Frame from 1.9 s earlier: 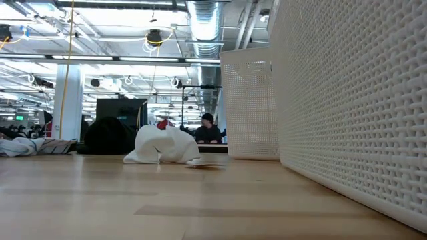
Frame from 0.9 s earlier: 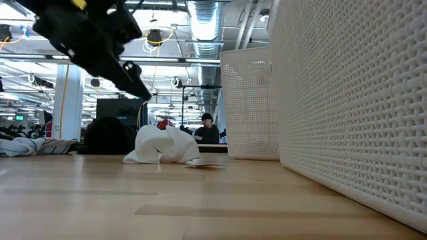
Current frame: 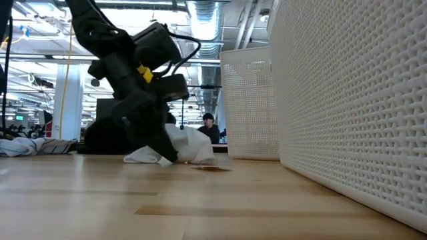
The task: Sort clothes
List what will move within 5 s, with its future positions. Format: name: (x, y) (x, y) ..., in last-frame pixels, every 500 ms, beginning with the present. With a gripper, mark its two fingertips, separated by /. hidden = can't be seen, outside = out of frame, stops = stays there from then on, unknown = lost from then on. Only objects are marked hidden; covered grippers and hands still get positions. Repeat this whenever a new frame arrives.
white sock with tag: (173, 145) (172, 124) (165, 74) (160, 31) (149, 10) (145, 4) (145, 2) (146, 2) (149, 1) (153, 3) (152, 3)
robot's left gripper: (177, 160)/(171, 161) (177, 135)/(177, 135) (169, 76)/(169, 76) (165, 35)/(165, 35) outside outside outside outside outside outside outside

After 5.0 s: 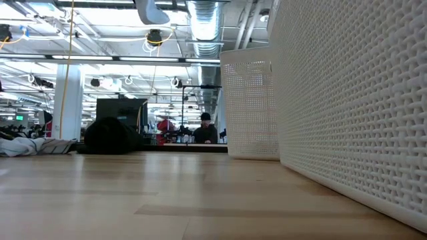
white sock with tag: (152, 3) (179, 3) (207, 3) hidden hidden hidden hidden hidden hidden hidden hidden
robot's left gripper: outside outside outside (117, 51)/(108, 44) (89, 79)/(86, 77) (73, 95)/(73, 97) (52, 116)/(53, 121) (54, 122)/(59, 130) (55, 136)/(58, 148) (58, 146)/(60, 154) (59, 150)/(59, 151)
robot's right gripper: outside outside outside outside (276, 24)/(276, 24) (287, 48)/(287, 48) (279, 68)/(279, 68) (280, 72)/(281, 72) (278, 73)/(280, 73) (275, 74)/(284, 73) (270, 69)/(278, 69)

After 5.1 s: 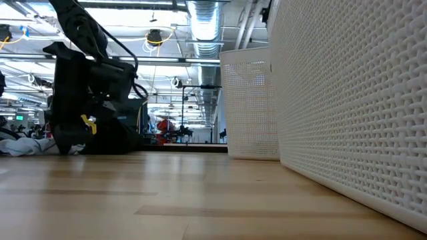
white striped cloth: (38, 147) (78, 132) (122, 70) (136, 10) (139, 14) (139, 17) (150, 16) (191, 10) (228, 7) hidden hidden
robot's left gripper: (61, 151)/(61, 151) (93, 138)/(93, 138) (137, 60)/(137, 60) outside outside outside outside (143, 11)/(137, 4) (133, 51)/(127, 47) (131, 70)/(125, 68) (131, 77)/(125, 75)
robot's right gripper: (269, 68)/(277, 68) (256, 42)/(264, 46) outside/(240, 7) outside outside/(175, 6) (170, 11)/(171, 13) (172, 7)/(172, 7) outside outside (301, 33)/(301, 33) (313, 53)/(313, 53)

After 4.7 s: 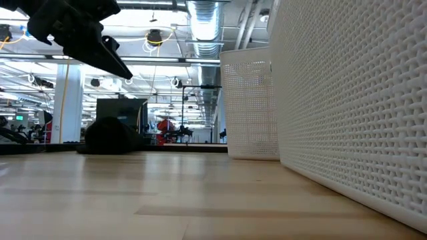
black garment: (111, 137) (111, 137) (111, 137) (111, 137) (111, 137) (111, 137) (116, 139) (121, 139) (133, 115) (153, 76) (169, 51)
robot's left gripper: (130, 75)/(124, 74) (131, 77)/(125, 76) (126, 74)/(127, 76) (107, 92)/(115, 96) (107, 100)/(119, 104) (102, 112)/(116, 115) (106, 142)/(117, 149) (108, 150)/(111, 153) (123, 121)/(125, 122) (129, 66)/(131, 63) (136, 25)/(135, 19)
robot's right gripper: (310, 42)/(310, 42) (316, 63)/(316, 63) (316, 71)/(318, 70) (300, 68)/(309, 64) (292, 60)/(300, 57) (286, 52)/(294, 51) (281, 44)/(289, 44) (277, 39)/(285, 40) (268, 25)/(274, 29) outside outside

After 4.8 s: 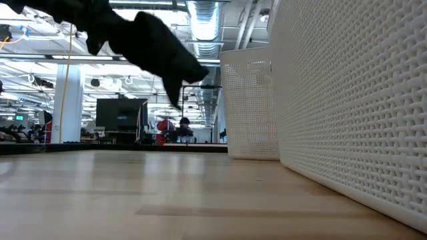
black garment: (165, 53) (175, 47) (185, 41) (183, 44) (182, 46) (186, 39) (190, 30) (204, 5) (196, 1) hidden hidden
robot's left gripper: (135, 37)/(135, 33) (138, 10)/(136, 3) (146, 11)/(143, 4) (144, 7)/outside (147, 2)/outside (147, 0)/outside outside outside outside outside outside
robot's right gripper: outside outside (167, 4)/outside (169, 17)/outside (167, 27)/(173, 14) (170, 21)/(171, 20) outside outside outside outside outside

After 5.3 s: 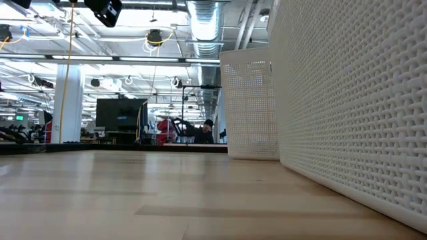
white woven basket: (357, 100) (357, 100) (357, 100) (350, 106) (240, 117) (213, 120) stops
robot's left gripper: outside (131, 8)/outside (139, 7)/outside (139, 8)/outside (136, 15)/outside (132, 24)/(115, 7) (133, 27)/(117, 11) (137, 2)/outside outside (112, 13)/outside (112, 33)/(96, 19)
robot's right gripper: outside outside outside (403, 39)/(393, 43) (273, 38)/(269, 41) (226, 36)/(224, 38) outside outside outside outside outside

